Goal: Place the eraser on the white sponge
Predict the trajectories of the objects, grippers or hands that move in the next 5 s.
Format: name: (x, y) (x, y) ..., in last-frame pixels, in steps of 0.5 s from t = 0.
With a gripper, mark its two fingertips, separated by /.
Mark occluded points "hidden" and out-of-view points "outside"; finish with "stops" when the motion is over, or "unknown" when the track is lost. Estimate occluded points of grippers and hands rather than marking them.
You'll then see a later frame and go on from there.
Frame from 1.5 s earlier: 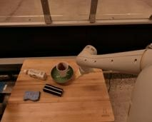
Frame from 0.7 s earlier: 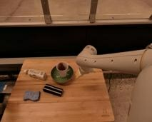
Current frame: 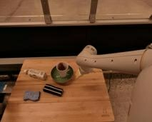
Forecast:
robot's right gripper: (77, 78)/(92, 72) (78, 78)/(92, 72) (75, 78)/(89, 71) (63, 85)/(75, 73) (63, 86)/(75, 74) (55, 94)/(66, 81) (52, 99)/(62, 84) (50, 100)/(59, 86) (48, 100)/(58, 86) (46, 100)/(55, 86) (43, 100)/(51, 86)

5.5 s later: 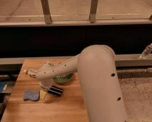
black eraser with white stripes: (53, 90) (53, 92) (53, 93) (53, 90) (49, 86) (42, 86) (33, 88) (30, 90) (30, 91) (30, 94) (29, 95)
robot's right gripper: (42, 100)/(50, 86) (43, 98)/(48, 89) (46, 94)/(46, 92) (47, 89)/(47, 88) (41, 85)/(42, 84) (35, 85)/(35, 84) (20, 90)/(21, 89) (21, 90)/(21, 89) (22, 92)/(22, 91) (22, 94)/(22, 93) (21, 98)/(21, 96)

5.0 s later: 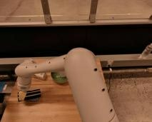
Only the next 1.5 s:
robot's right gripper: (21, 98)/(21, 96) (20, 102)/(21, 93) (19, 105)/(21, 90) (19, 105)/(21, 90)

